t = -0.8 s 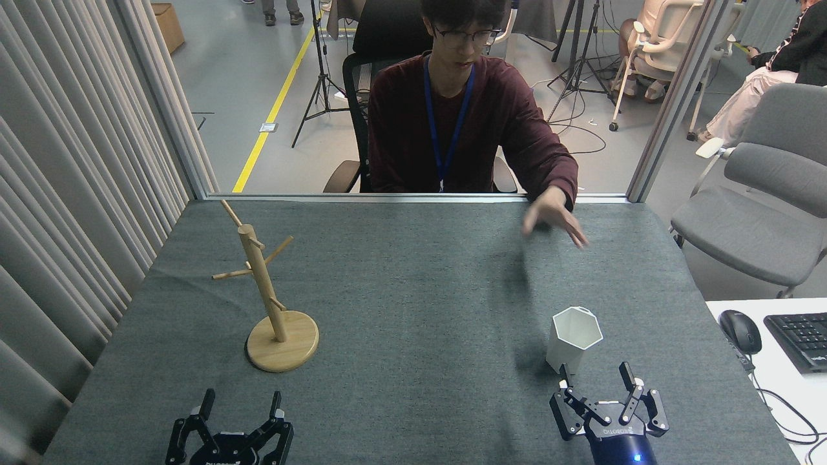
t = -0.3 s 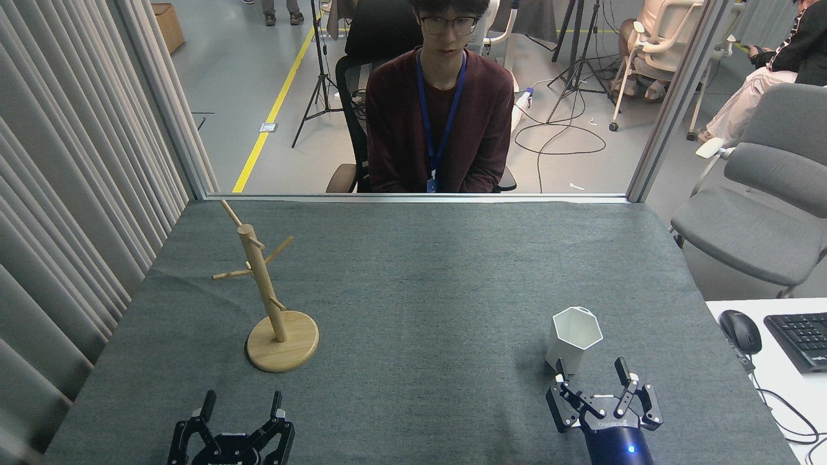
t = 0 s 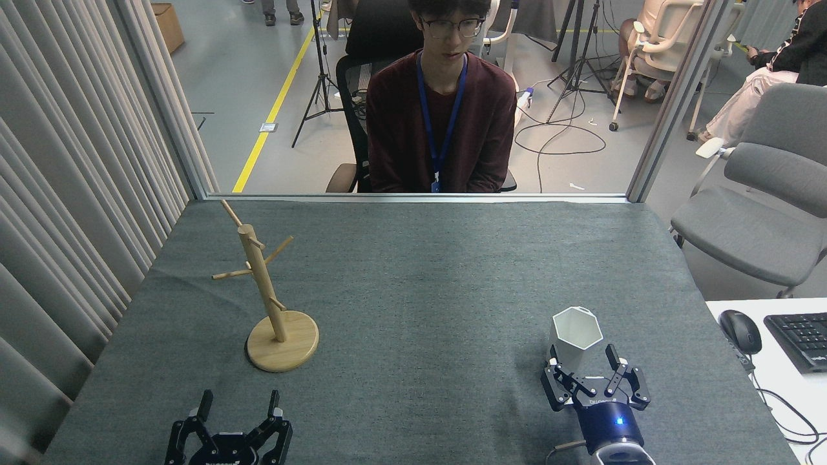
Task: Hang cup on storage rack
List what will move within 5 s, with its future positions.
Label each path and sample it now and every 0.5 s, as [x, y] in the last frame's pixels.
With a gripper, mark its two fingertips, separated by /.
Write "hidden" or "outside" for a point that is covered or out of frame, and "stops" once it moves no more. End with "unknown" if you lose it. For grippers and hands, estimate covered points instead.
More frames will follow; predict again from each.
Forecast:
white hexagonal cup: [572, 340] [572, 340] [574, 332] [532, 312] [433, 318] [382, 363] [374, 378] [374, 372] [326, 354] [260, 330] [222, 304]
robot's left gripper: [213, 390]/[274, 389] [212, 391]/[273, 389] [212, 391]/[273, 389] [281, 374]/[339, 383] [352, 374]/[406, 397] [352, 373]/[405, 395] [367, 367]/[391, 377] [367, 363]/[390, 372] [349, 357]/[374, 365] [213, 328]/[242, 330] [200, 292]/[226, 295]
robot's right gripper: [604, 345]/[554, 347] [599, 338]/[551, 340] [588, 329]/[558, 329] [551, 290]/[519, 295] [423, 316]/[389, 333] [392, 354]/[356, 373] [380, 374]/[343, 395] [399, 354]/[339, 386] [570, 304]/[516, 305] [575, 349]/[524, 355] [575, 349]/[524, 356]

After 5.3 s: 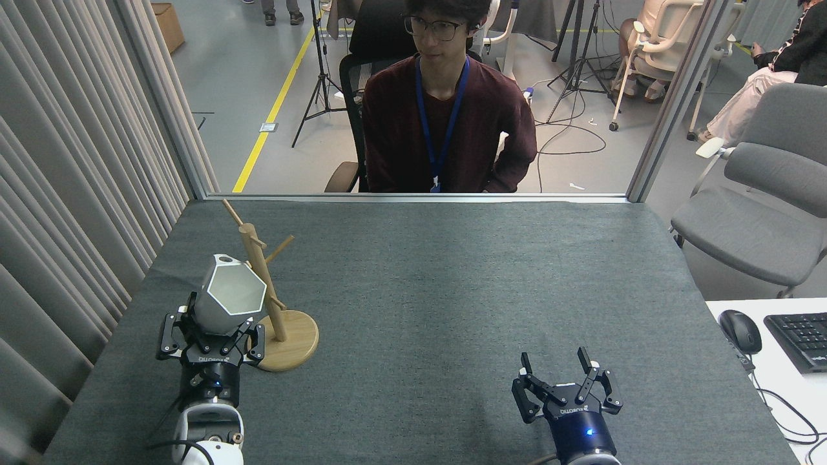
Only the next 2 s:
white hexagonal cup: [229, 294] [233, 295] [239, 297] [253, 303] [244, 302]
robot's left gripper: [205, 288]/[231, 291] [218, 290]/[243, 294] [207, 290]/[262, 298] [188, 348]/[250, 351] [223, 363]/[283, 365]

